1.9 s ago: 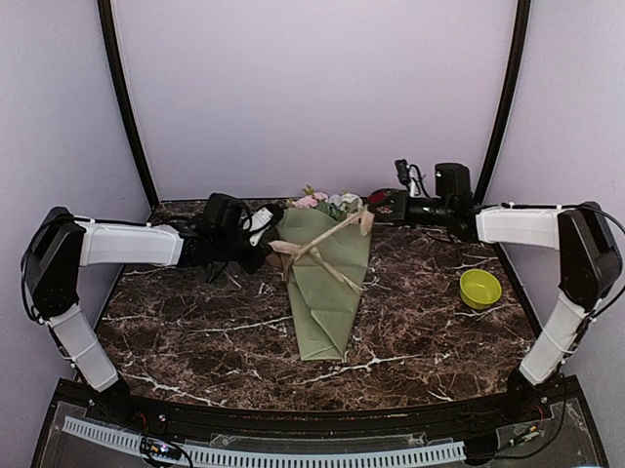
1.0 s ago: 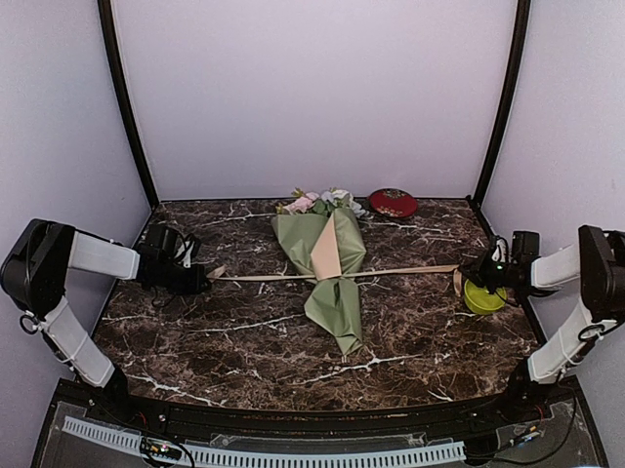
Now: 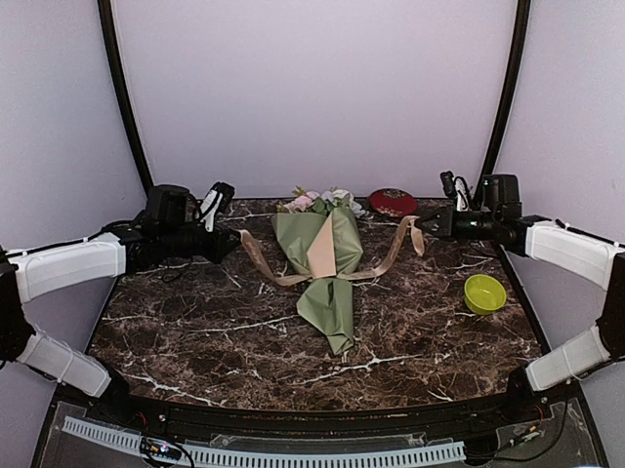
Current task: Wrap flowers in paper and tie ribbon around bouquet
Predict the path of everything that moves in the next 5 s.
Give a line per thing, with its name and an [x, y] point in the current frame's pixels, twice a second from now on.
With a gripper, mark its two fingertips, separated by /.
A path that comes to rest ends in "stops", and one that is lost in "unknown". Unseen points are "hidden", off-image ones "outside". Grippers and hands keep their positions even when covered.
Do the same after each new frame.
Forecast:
bouquet in green paper: [322, 256] [321, 256] [319, 269] [311, 276] [311, 277] [311, 277] [312, 280] [313, 286] stops
beige ribbon: [337, 264] [350, 251] [353, 263] [343, 294] [342, 296] [343, 296] [347, 300] [352, 304] [353, 307] [356, 307] [358, 307]
robot's left gripper: [243, 239]/[243, 239] [257, 233]/[257, 233] [267, 242]/[267, 243] [264, 242]/[265, 243] [271, 237]/[272, 238] [274, 229]/[274, 230] [263, 225]/[263, 225] [250, 287]/[266, 305] [284, 285]/[294, 311] [301, 301]/[301, 302] [302, 303]/[302, 304]
robot's right gripper: [417, 223]/[417, 223] [432, 211]/[432, 211] [437, 230]/[438, 230] [435, 233]/[454, 236] [319, 256]/[328, 244] [280, 282]/[284, 275] [281, 281]/[281, 281] [290, 291]/[290, 291] [291, 294]/[291, 294] [291, 291]/[291, 291] [345, 245]/[360, 242]

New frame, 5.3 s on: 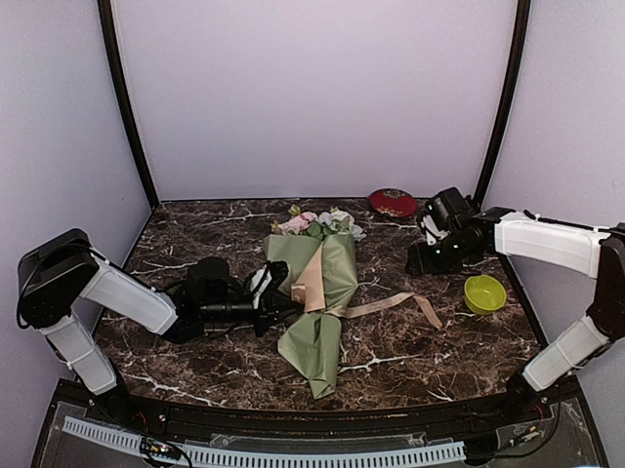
beige ribbon: [359, 307] [359, 306] [356, 302] [337, 287] [304, 271] [295, 278] [300, 289] [304, 298] stops
robot's left gripper: [303, 306]/[304, 307] [306, 307]/[306, 307] [305, 306]/[305, 307] [306, 307]/[306, 308] [306, 312]/[306, 313] [306, 316]/[306, 316] [308, 312]/[308, 312] [308, 313]/[308, 313] [303, 301]/[312, 327] [268, 274]/[283, 285] [261, 288]/[274, 296]
robot's right gripper: [406, 269]/[431, 267] [418, 309]/[438, 303] [416, 297]/[416, 297] [370, 269]/[370, 269] [278, 205]/[278, 205] [249, 249]/[269, 247] [295, 246]/[307, 237] [296, 303]/[300, 292] [305, 299]/[305, 299] [308, 294]/[308, 294] [308, 295]/[308, 294]

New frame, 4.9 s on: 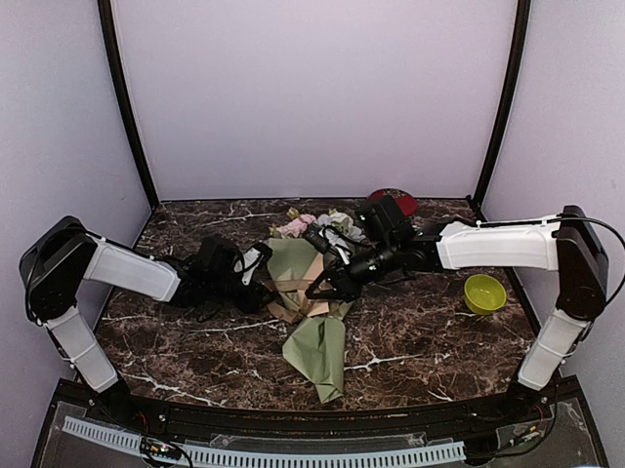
beige ribbon: [300, 300] [300, 300] [301, 300] [301, 302] [301, 306] [303, 309] [306, 312] [312, 317] [322, 322] stops
robot's left gripper: [261, 288]/[274, 297] [267, 293]/[273, 297] [271, 289]/[271, 289] [283, 289]/[283, 289] [256, 269]/[270, 285] [268, 301]/[270, 303] [297, 299]/[297, 300] [355, 343]/[354, 343] [370, 356]/[368, 367] [337, 296]/[335, 331] [304, 278]/[312, 296]
robot's right gripper: [308, 294]/[308, 294] [308, 295]/[308, 295] [309, 296]/[309, 296] [311, 283]/[311, 283] [313, 283]/[313, 283] [313, 283]/[313, 283] [313, 279]/[314, 279] stops

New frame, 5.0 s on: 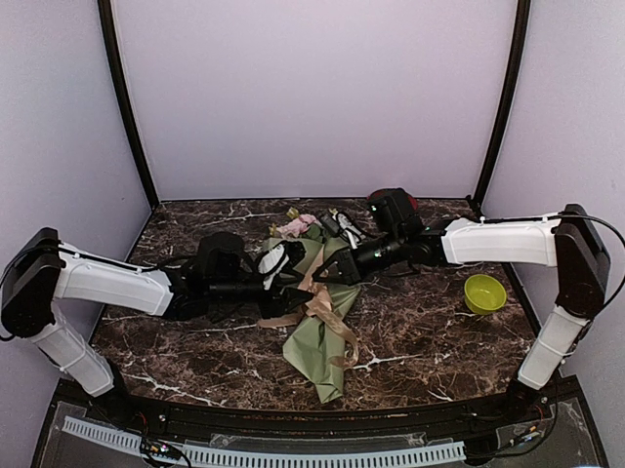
beige ribbon: [320, 320] [320, 320] [323, 322] [326, 325] [328, 327] [328, 330] [327, 331] stops
robot's left gripper: [304, 279]/[313, 297] [318, 289]/[320, 295] [321, 299]/[321, 299] [317, 315]/[317, 316] [322, 323]/[322, 323] [319, 325]/[319, 326] [313, 313]/[313, 314] [310, 318]/[310, 321] [303, 315]/[306, 331] [309, 314]/[309, 315] [312, 307]/[313, 307]
robot's right gripper: [315, 277]/[315, 277] [315, 278]/[315, 278] [320, 278]/[325, 276] [314, 287]/[320, 286] [323, 291]/[323, 291] [320, 317]/[321, 317] [318, 321]/[319, 320] [319, 323]/[320, 321] [318, 322]/[320, 320] [317, 319]/[318, 318] [316, 317]/[316, 316]

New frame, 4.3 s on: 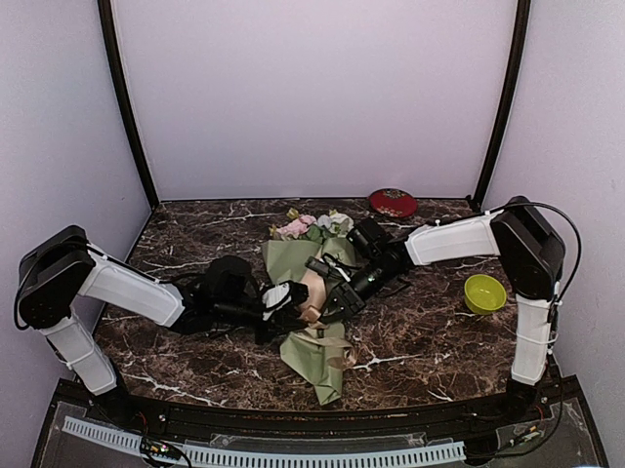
robot's left gripper: [305, 320]/[306, 325] [312, 306]/[312, 306] [310, 308]/[310, 309] [309, 305]/[309, 305] [306, 309]/[308, 319] [305, 309]/[306, 318] [307, 299]/[308, 302] [305, 304]/[305, 305] stops
robot's right gripper: [318, 321]/[319, 320] [315, 317]/[316, 315] [323, 320]/[323, 319] [319, 315]/[321, 312] [320, 317]/[320, 317] [321, 318]/[321, 318] [322, 321]/[323, 319] [311, 296]/[312, 295] [311, 314]/[312, 314] stops

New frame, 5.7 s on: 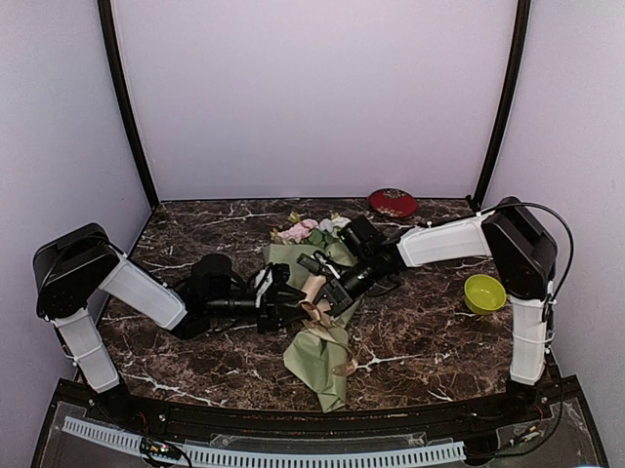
robot's left gripper: [306, 297]/[309, 314] [316, 303]/[318, 324] [312, 284]/[316, 308] [317, 324]/[314, 344] [325, 324]/[320, 343] [326, 320]/[324, 330] [319, 327]/[319, 327] [300, 325]/[300, 326] [284, 321]/[284, 322] [266, 316]/[267, 316] [263, 317]/[263, 317]
robot's right gripper: [307, 318]/[307, 318] [307, 317]/[307, 317] [308, 317]/[308, 317] [308, 317]/[308, 317] [309, 319]/[310, 319] [310, 319]/[310, 319] [312, 318]/[312, 318] [325, 307]/[325, 307] [345, 314]/[345, 314] [360, 323]/[360, 323] [368, 325]/[368, 325]

